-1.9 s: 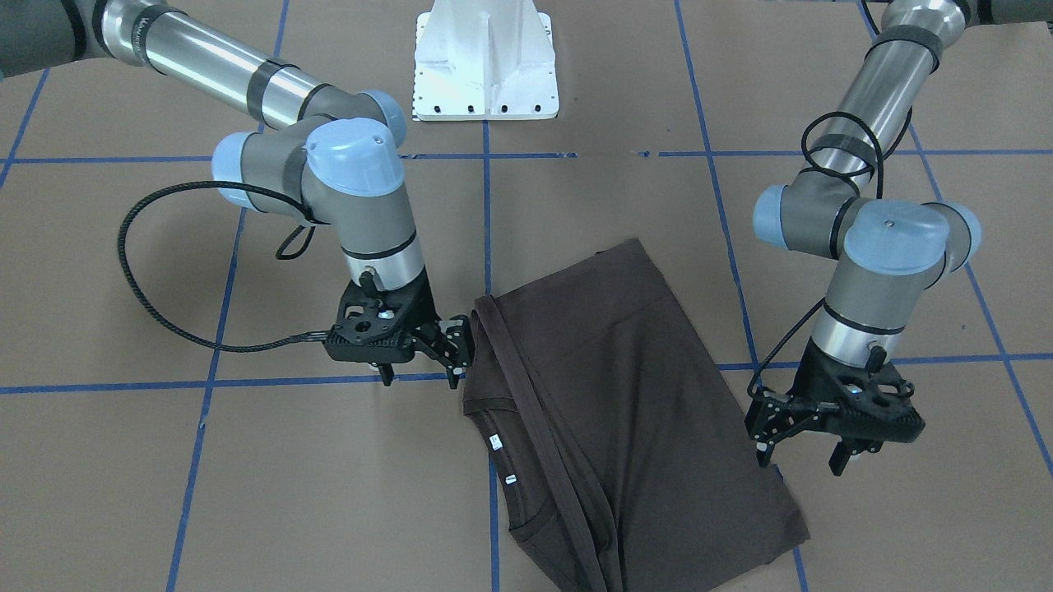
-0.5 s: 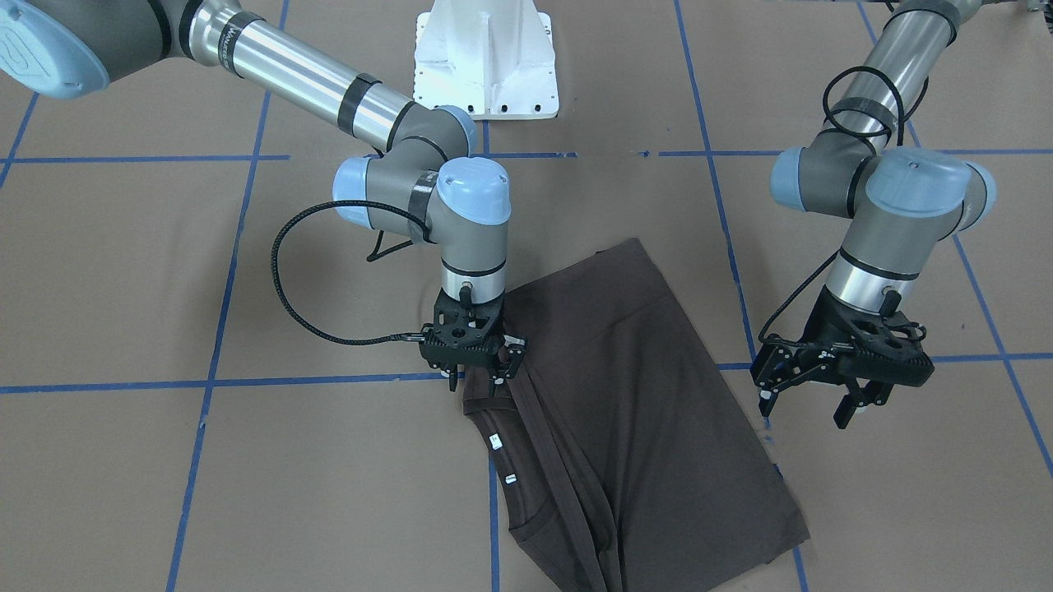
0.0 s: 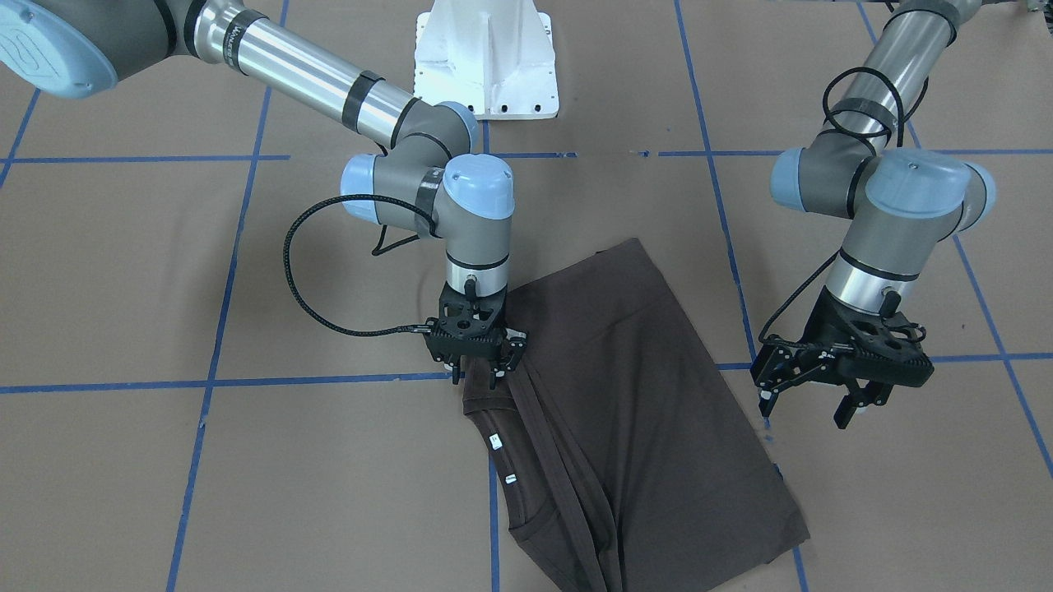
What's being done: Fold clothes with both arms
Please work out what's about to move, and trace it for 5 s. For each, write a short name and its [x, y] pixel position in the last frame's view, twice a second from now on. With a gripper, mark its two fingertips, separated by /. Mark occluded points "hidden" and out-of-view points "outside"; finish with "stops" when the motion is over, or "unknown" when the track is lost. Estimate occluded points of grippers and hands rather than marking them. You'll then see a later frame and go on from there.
dark brown T-shirt: [625, 431] [625, 431] [625, 431] [625, 431] [554, 387] [488, 346] [475, 336] [464, 327] stops
robot's left gripper: [835, 423]/[767, 412] [835, 423]/[767, 412] [835, 423]/[766, 412] [827, 421]/[759, 410] [817, 418]/[750, 406] [815, 417]/[748, 406] [811, 414]/[744, 402] [771, 386]/[709, 373] stops
robot's right gripper: [493, 386]/[459, 382] [494, 383]/[462, 380] [479, 382]/[476, 382] [468, 374]/[468, 374] [428, 313]/[427, 313] [373, 248]/[373, 248] [359, 227]/[347, 228] [403, 188]/[355, 201] [409, 177]/[373, 193] [407, 180]/[384, 191] [407, 179]/[386, 189]

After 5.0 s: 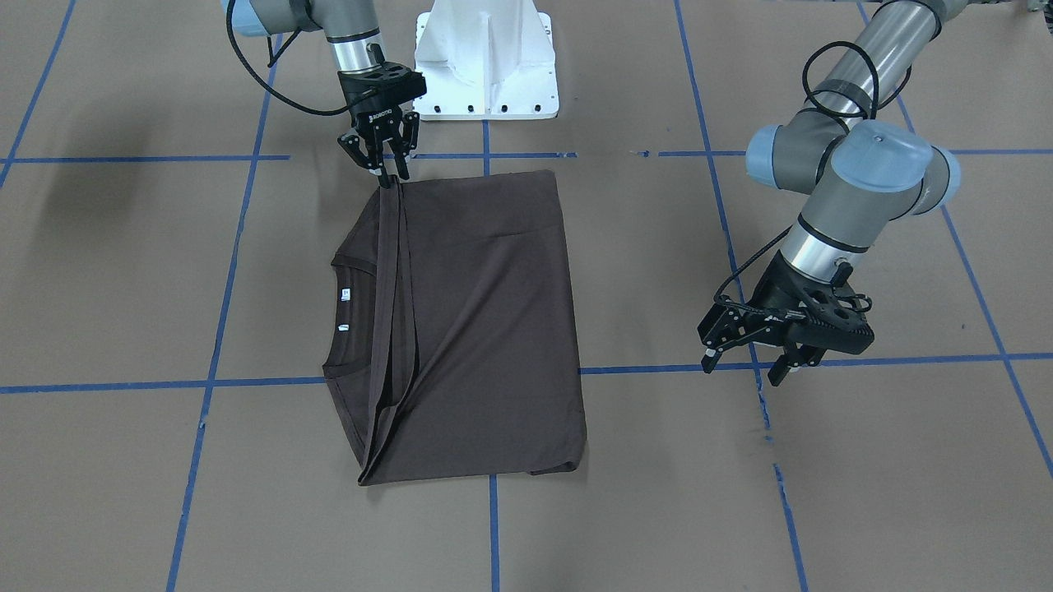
robot's left gripper: [769, 381]/[708, 369] [769, 381]/[708, 369] [769, 381]/[708, 369] [764, 379]/[703, 367] [756, 376]/[696, 364] [754, 375]/[694, 363] [750, 373]/[691, 361] stops
robot's right gripper: [406, 180]/[386, 189] [394, 188]/[393, 188] [372, 191]/[371, 191] [368, 183]/[366, 183] [382, 166]/[348, 173] [398, 174]/[344, 187] [425, 239]/[369, 249] [400, 244]/[343, 251] [388, 244]/[332, 250] [379, 246]/[323, 251] [367, 246]/[310, 253]

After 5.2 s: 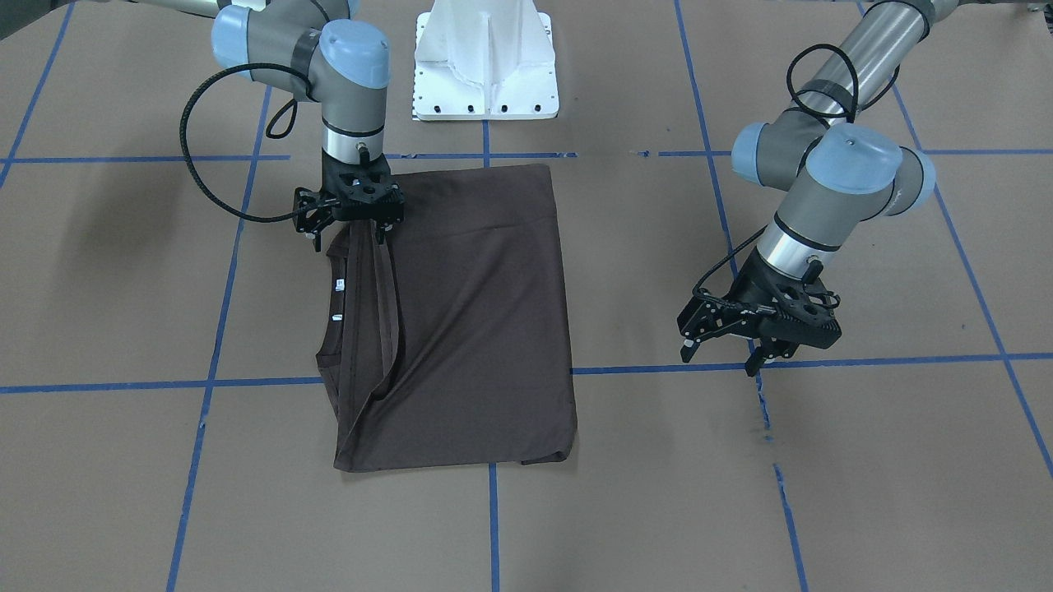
robot's left gripper: [746, 372]/[687, 359] [746, 372]/[687, 359] [746, 372]/[687, 359] [746, 372]/[687, 359] [745, 371]/[686, 358] [697, 329]/[642, 318] [625, 220]/[578, 215] [568, 161]/[535, 164] [552, 163]/[525, 165] [556, 173]/[529, 175] [551, 175]/[523, 178]
robot's right gripper: [377, 243]/[320, 250] [393, 232]/[338, 239] [388, 230]/[334, 237] [359, 244]/[304, 249] [338, 251]/[280, 255] [368, 226]/[311, 238] [364, 210]/[313, 217] [369, 204]/[322, 204] stops

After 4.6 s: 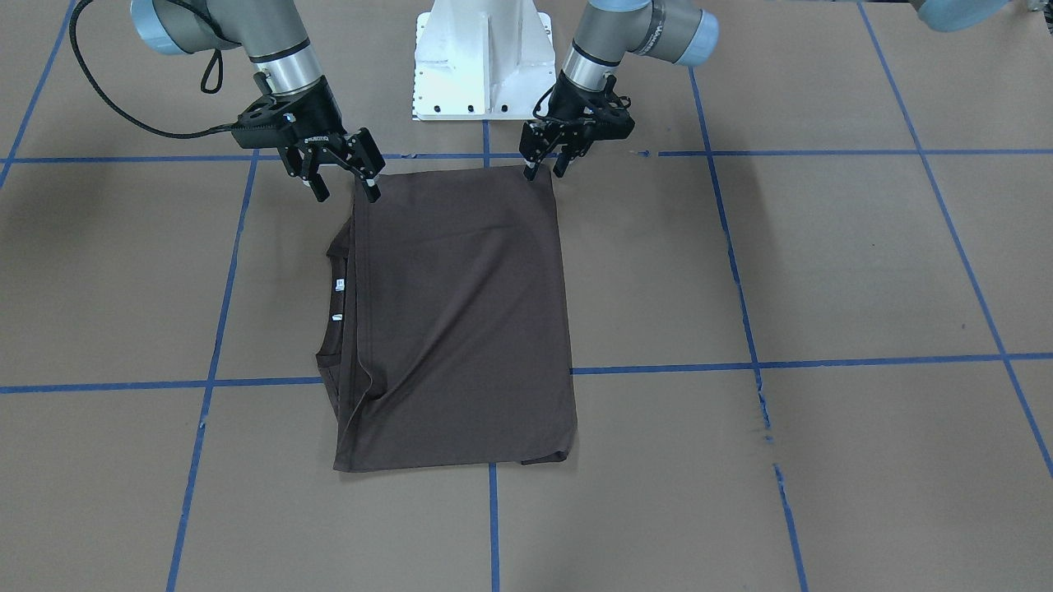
robot's left gripper: [556, 176]/[529, 179] [549, 172]/[521, 174] [549, 170]/[522, 172] [551, 172]/[523, 174] [539, 174]/[529, 175] stops
robot's right gripper: [375, 202]/[328, 201] [375, 201]/[328, 201] [375, 201]/[328, 201] [375, 201]/[328, 201] [376, 201]/[328, 201] [387, 195]/[341, 195] [406, 185]/[375, 179] [399, 185]/[369, 173] stops

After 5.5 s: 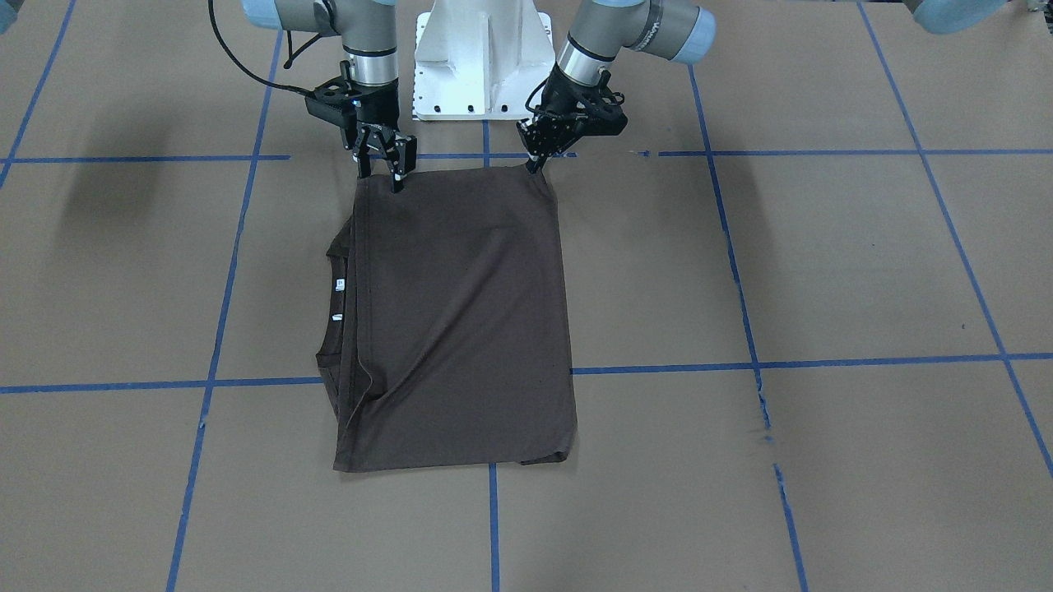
dark brown T-shirt: [451, 319] [451, 319] [451, 319] [451, 318] [454, 316] [459, 293] [469, 233] [472, 215] [469, 246] [467, 263] [467, 269]
robot's left gripper: [533, 172]/[532, 172] [533, 172]/[532, 172] [533, 172]/[532, 172] [533, 172]/[531, 172] [532, 171]/[531, 171] [547, 140]/[545, 140] [564, 79]/[563, 79] [549, 109]/[547, 109] [559, 203]/[557, 203] [558, 283]/[556, 283] [562, 325]/[560, 325]
robot's right gripper: [397, 192]/[367, 179] [401, 193]/[372, 180] [404, 195]/[377, 181] [402, 194]/[387, 187] [395, 193]/[393, 191] [416, 166]/[413, 166] [425, 75]/[423, 75] [409, 104]/[407, 103] [410, 179]/[408, 178] [411, 251]/[408, 250] [407, 295]/[405, 293]

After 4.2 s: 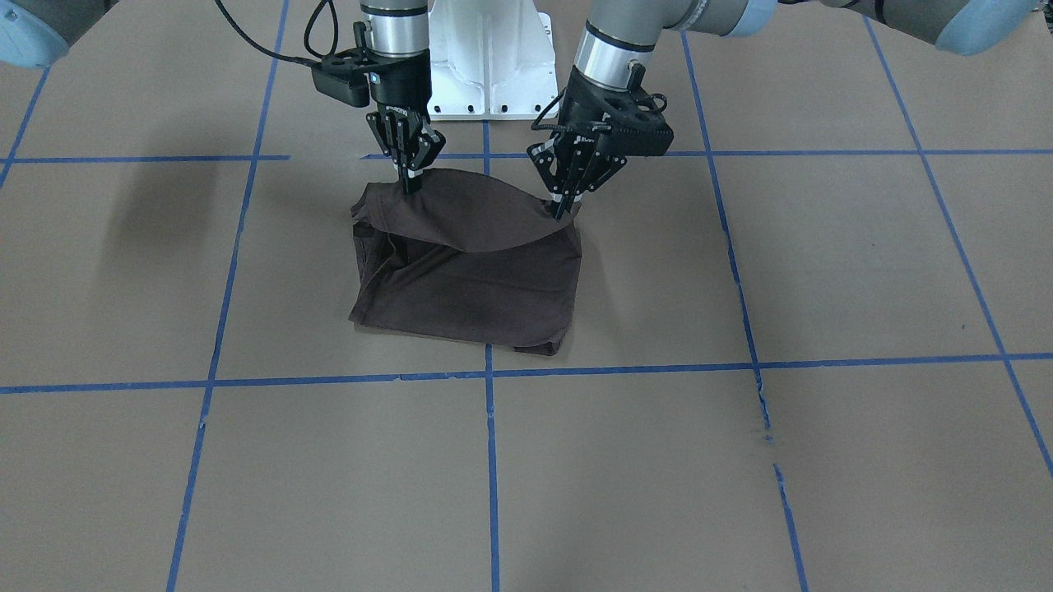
dark brown T-shirt: [467, 260] [467, 266] [467, 272] [467, 277] stops
robot's left gripper: [559, 244]/[557, 244] [561, 304]/[559, 304] [563, 334]/[561, 334] [588, 336]/[559, 337] [647, 323]/[589, 317] [649, 321]/[591, 315] [648, 320]/[590, 314] [624, 310]/[568, 308] [595, 312]/[541, 312] [584, 316]/[530, 317] [583, 321]/[528, 323]
robot's right gripper: [413, 215]/[410, 214] [409, 276]/[407, 274] [406, 300]/[404, 299] [414, 305]/[396, 297] [460, 274]/[407, 264] [444, 294]/[387, 287] [372, 361]/[312, 350] [335, 385]/[269, 375] [353, 365]/[285, 358] stops

